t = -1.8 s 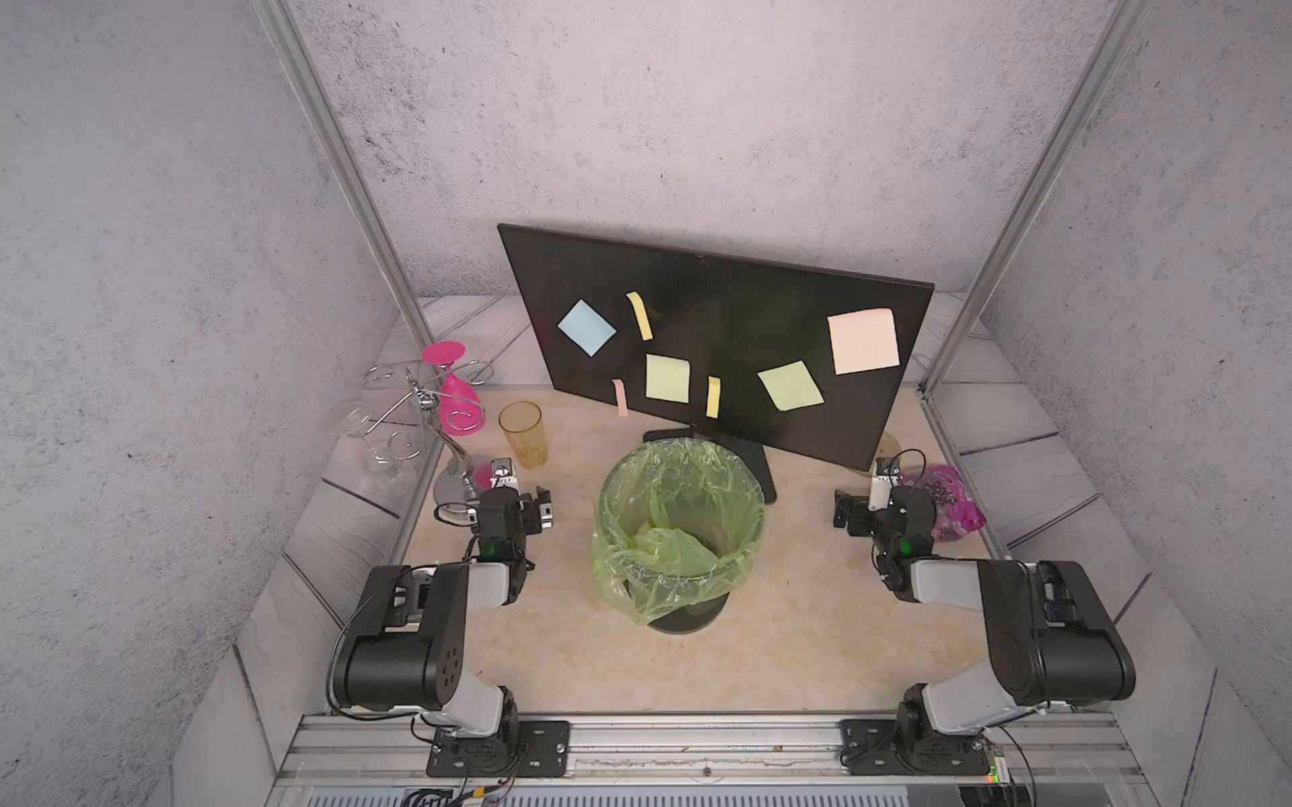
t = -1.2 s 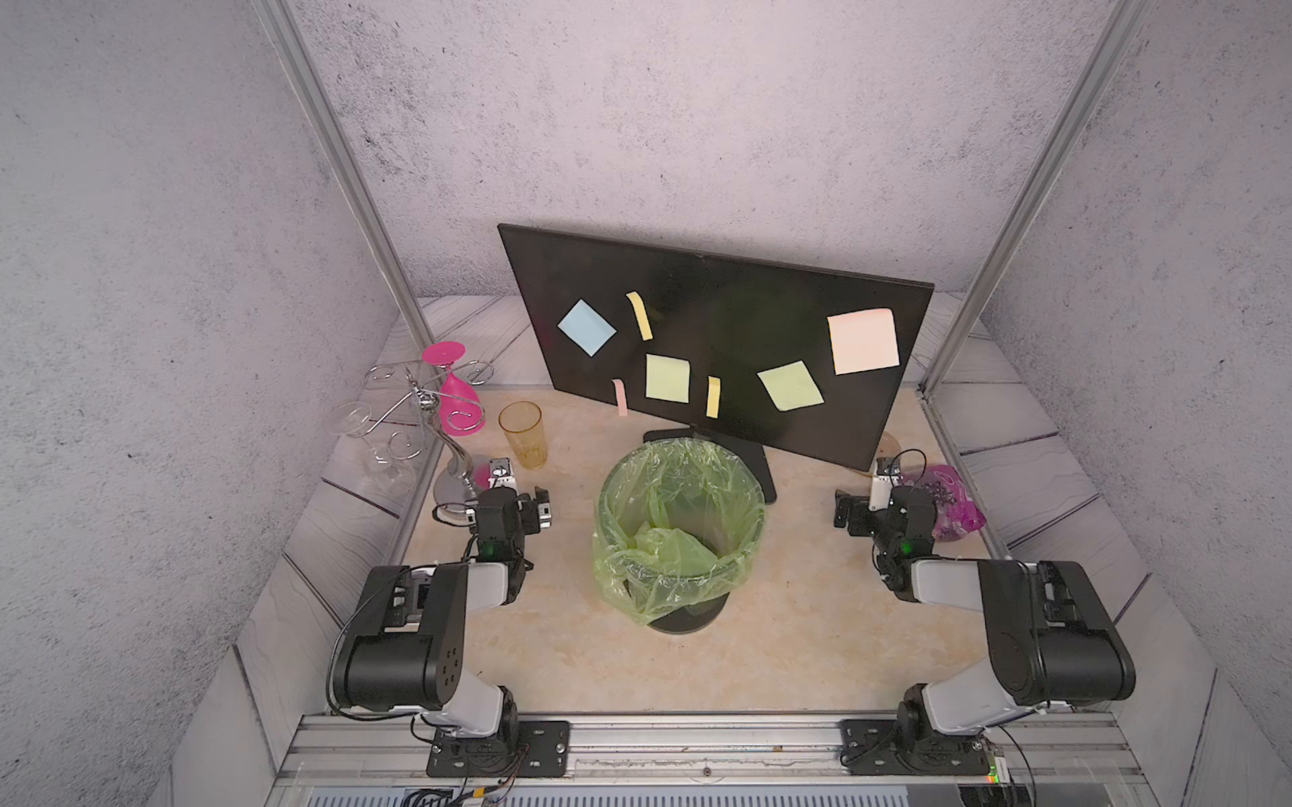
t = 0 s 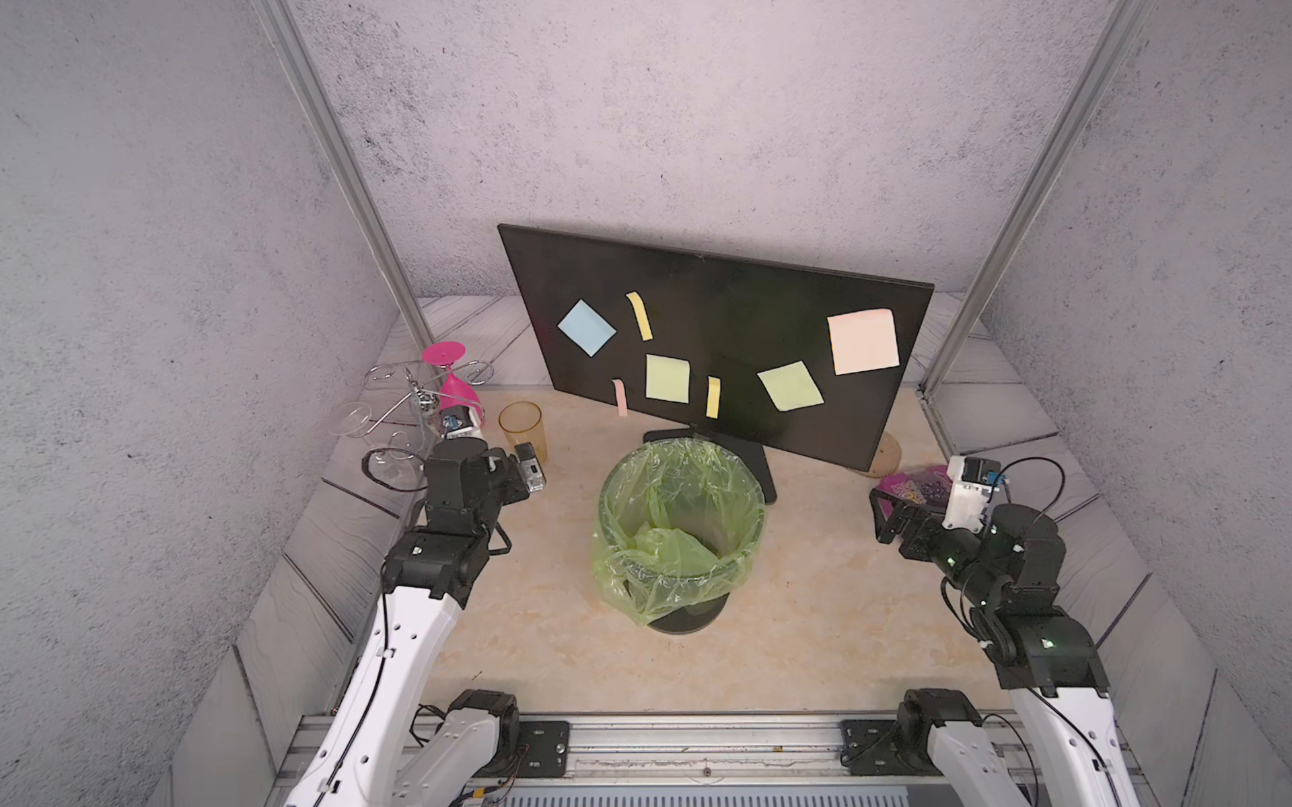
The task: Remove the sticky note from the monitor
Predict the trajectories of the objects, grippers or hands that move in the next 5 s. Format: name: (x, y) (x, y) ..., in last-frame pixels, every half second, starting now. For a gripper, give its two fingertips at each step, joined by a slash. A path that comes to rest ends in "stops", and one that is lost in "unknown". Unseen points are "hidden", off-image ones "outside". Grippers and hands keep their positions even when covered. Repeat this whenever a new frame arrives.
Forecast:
pink square sticky note: (864, 341) (864, 341) (864, 341) (864, 341) (846, 359) (702, 486) hidden hidden hidden hidden hidden
robot's left gripper: (471, 465)/(529, 447) (523, 433)/(576, 428) (549, 438)/(597, 438) (551, 439)/(599, 439) stops
robot's right gripper: (869, 492)/(920, 501) (868, 430)/(901, 435) (873, 360)/(894, 371) (873, 349)/(877, 351) (855, 371)/(855, 371) (715, 483)/(716, 481) (721, 471)/(744, 451) (799, 409)/(835, 409) (788, 397)/(823, 402) stops

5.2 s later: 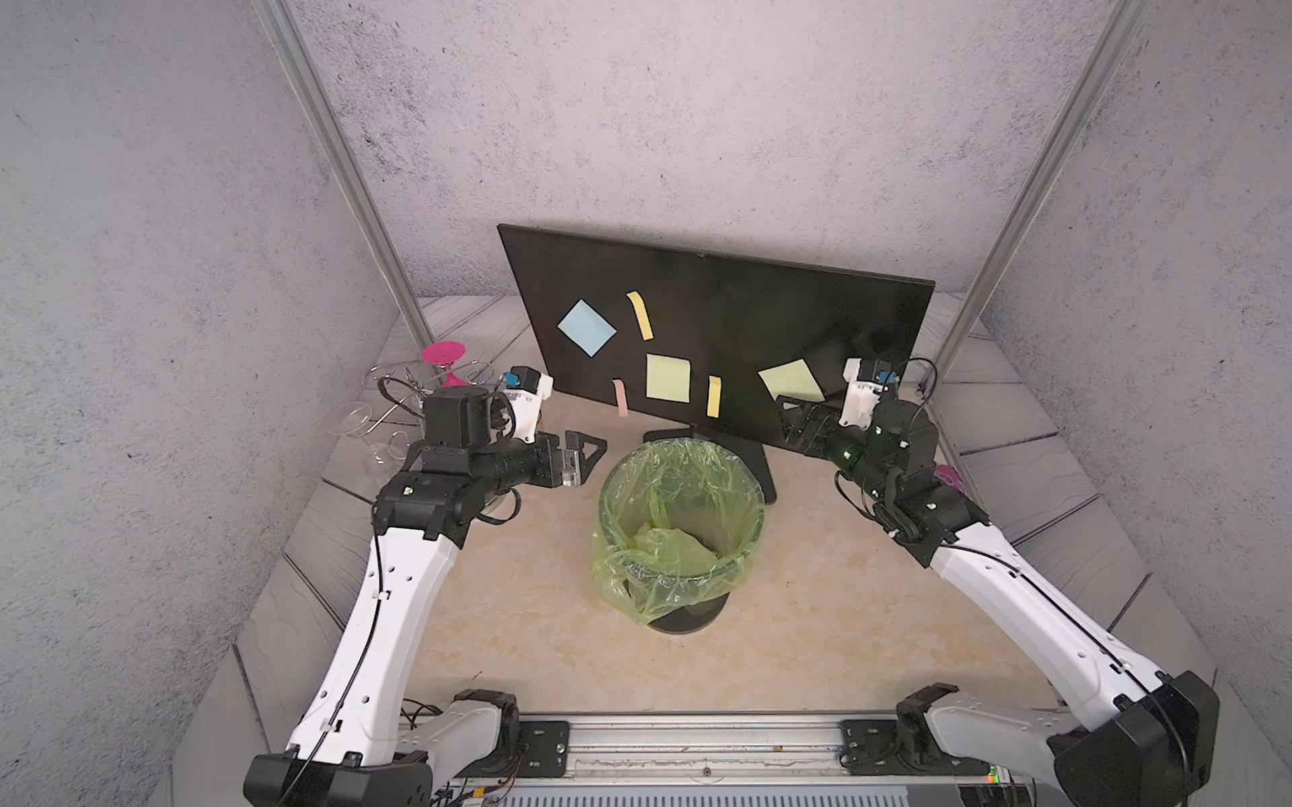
green square sticky note: (791, 383) (789, 385) (787, 387) (785, 389) (772, 397) (724, 438) (699, 500) hidden hidden hidden hidden
robot's left gripper: (560, 440)/(605, 445) (559, 440)/(605, 445) (559, 440)/(605, 445) (559, 440)/(605, 446) (559, 441)/(605, 446) (563, 441)/(607, 445) (567, 435)/(611, 438) (571, 427)/(613, 429) (579, 417)/(619, 417) (590, 417)/(628, 416) (616, 403)/(647, 402)
robot's right gripper: (780, 395)/(813, 403) (778, 389)/(807, 394) (782, 388)/(797, 391) (790, 387)/(791, 387) (783, 392)/(784, 392) (719, 447)/(719, 446) (680, 485)/(687, 475) (705, 458)/(735, 429) (774, 453)/(821, 425) (761, 457)/(803, 430) (756, 454)/(796, 428)

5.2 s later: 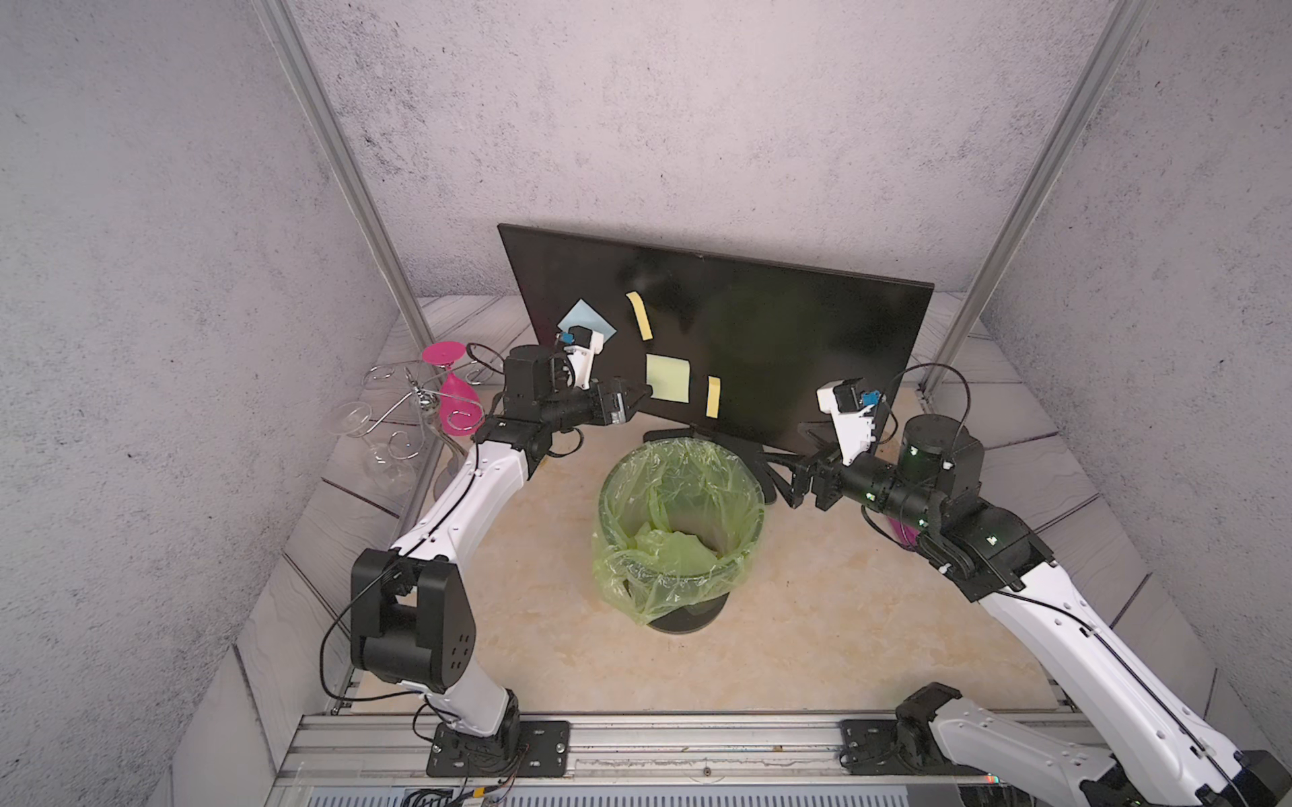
green square sticky note: (668, 377) (668, 377) (669, 377) (670, 377) (660, 399) (652, 430) (649, 505) (647, 521) stops
robot's left gripper: (625, 390)/(652, 390) (642, 390)/(661, 390) (653, 383)/(660, 383) (660, 382)/(660, 382) (640, 385)/(640, 386) (650, 450)/(651, 450) (648, 506)/(665, 518) (624, 416)/(657, 426) (625, 362)/(656, 356) (637, 340)/(656, 333) (644, 327)/(656, 323)

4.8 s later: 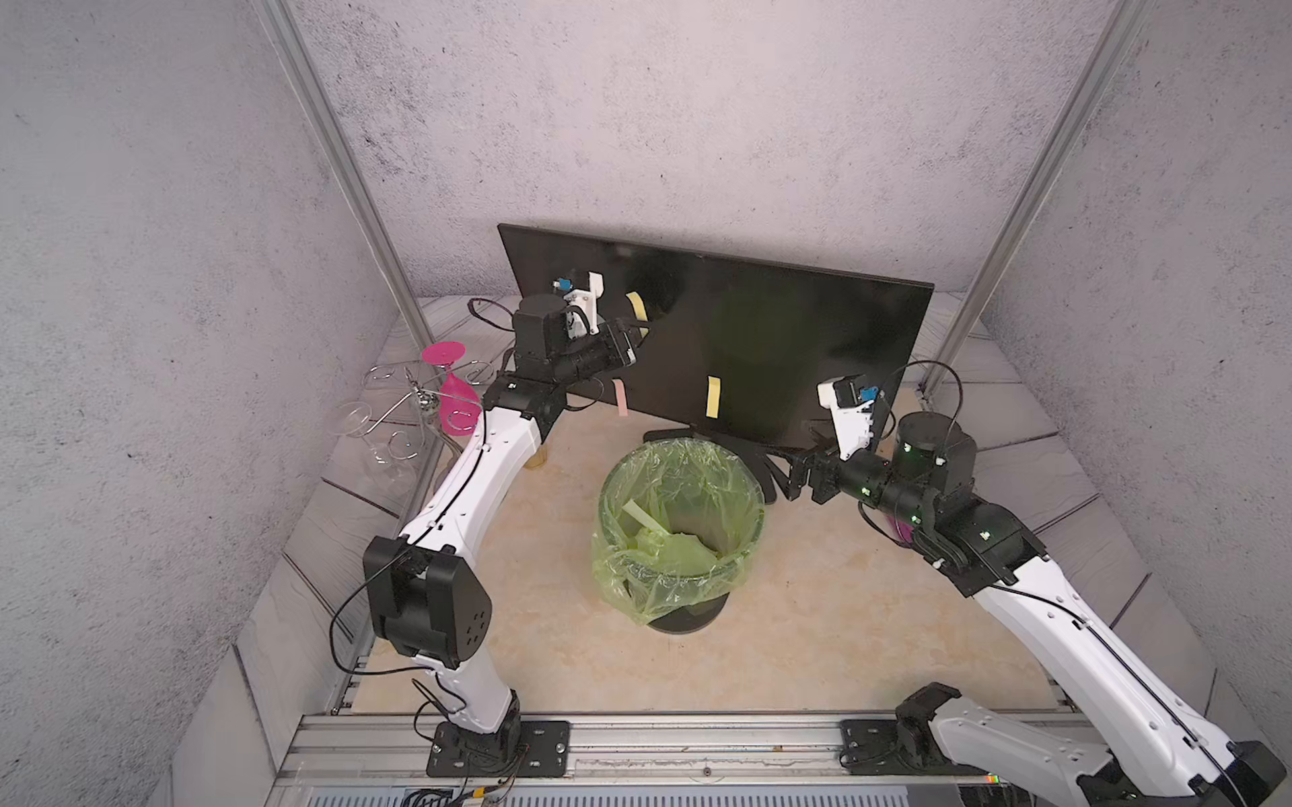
yellow sticky strip: (640, 315) (640, 315) (642, 317) (640, 317) (666, 420) (666, 525) hidden hidden hidden hidden hidden
robot's left gripper: (640, 332)/(654, 326) (648, 331)/(658, 327) (653, 327)/(654, 326) (648, 335)/(648, 335) (665, 442)/(665, 442) (658, 498)/(678, 509) (648, 443)/(683, 461) (672, 412)/(703, 420) (691, 405)/(715, 410) (703, 408)/(723, 412) (710, 407)/(725, 411)

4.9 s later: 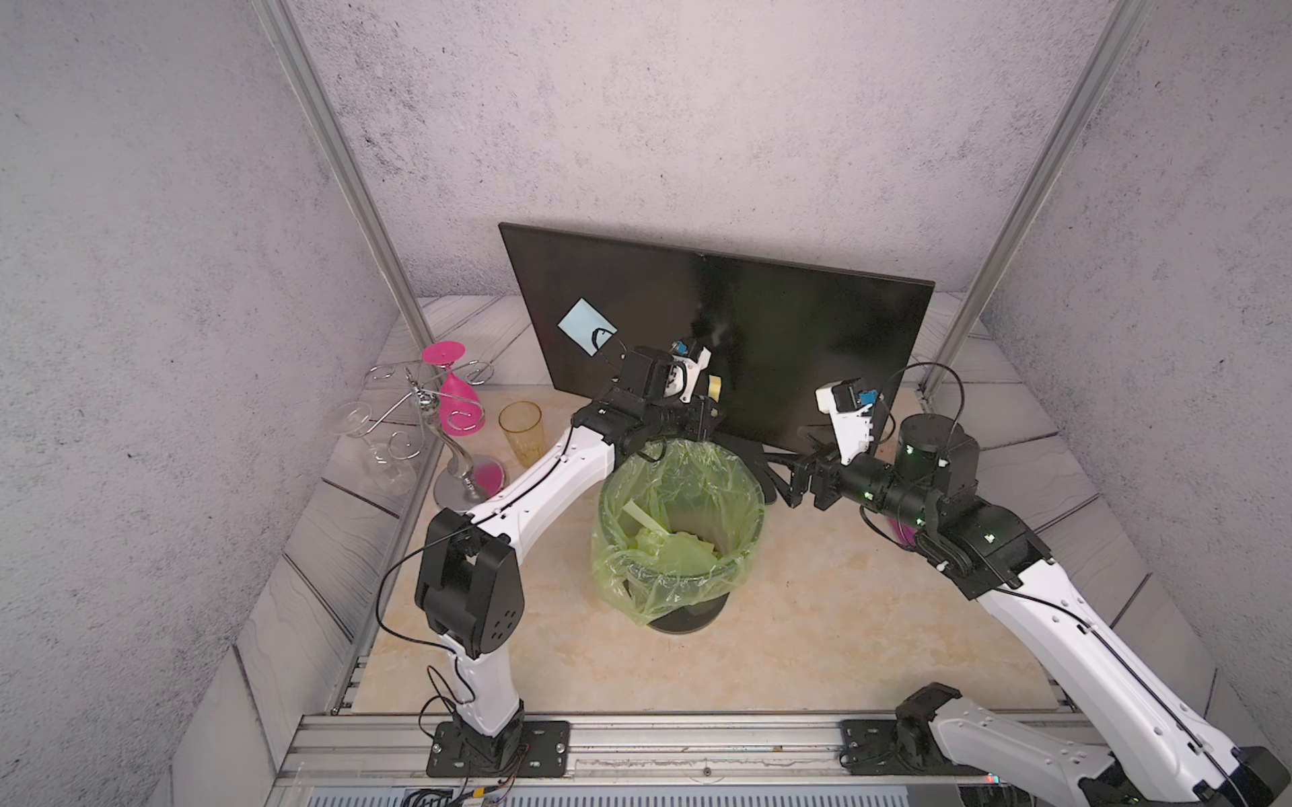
robot's left gripper: (709, 408)/(725, 412) (713, 407)/(721, 410) (716, 407)/(717, 407) (699, 397)/(699, 397) (690, 464)/(692, 466) (670, 457)/(707, 481) (672, 452)/(708, 475) (658, 464)/(699, 493) (628, 450)/(672, 477) (610, 423)/(657, 446) (551, 383)/(595, 383)

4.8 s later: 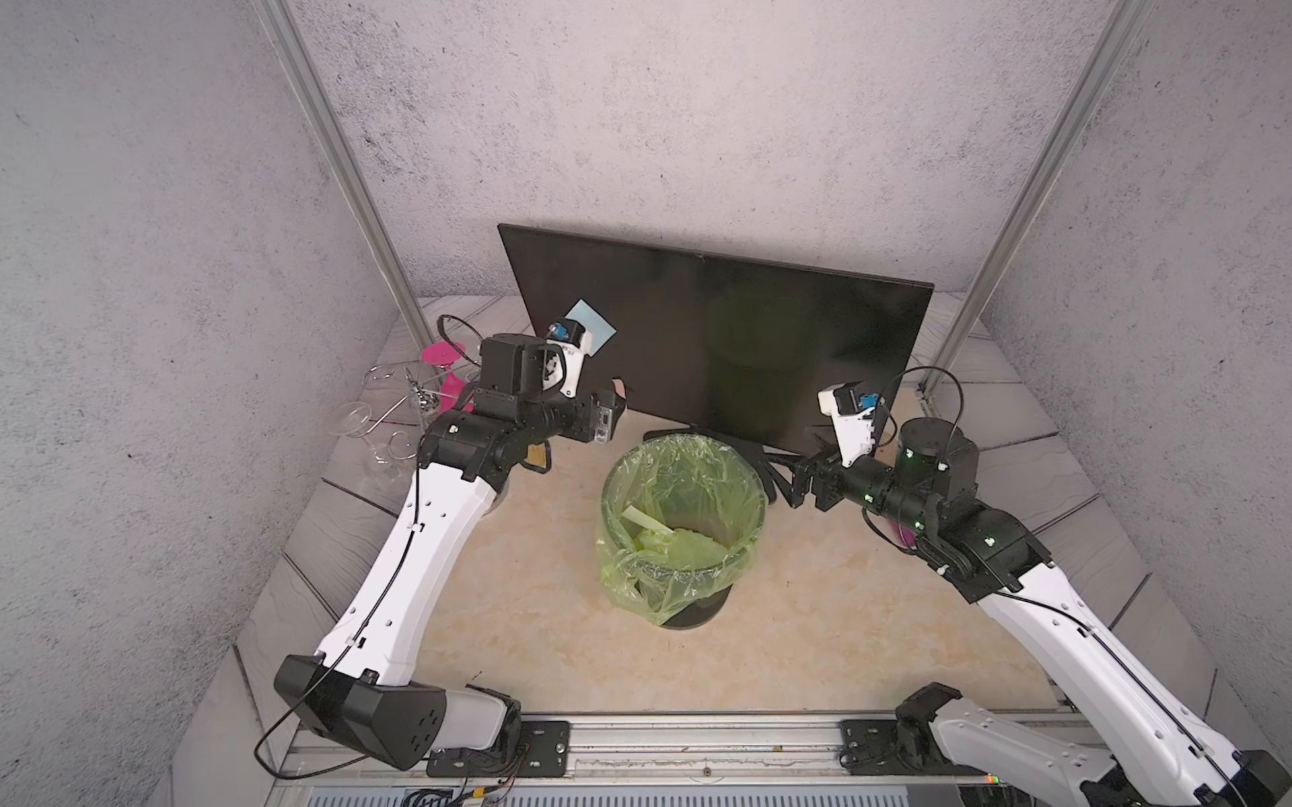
blue square sticky note: (585, 327) (585, 327) (585, 327) (586, 327) (587, 327) (587, 327) (585, 327) (585, 329) (597, 350) (682, 448) hidden
robot's left gripper: (575, 392)/(623, 404) (555, 374)/(590, 365) (578, 358)/(601, 346) (588, 354)/(604, 343) (592, 342)/(603, 333) (595, 342)/(601, 338) (599, 345)/(599, 345) (590, 349)/(591, 349) (603, 372)/(603, 372) (671, 481)/(676, 485) (656, 457)/(682, 475)

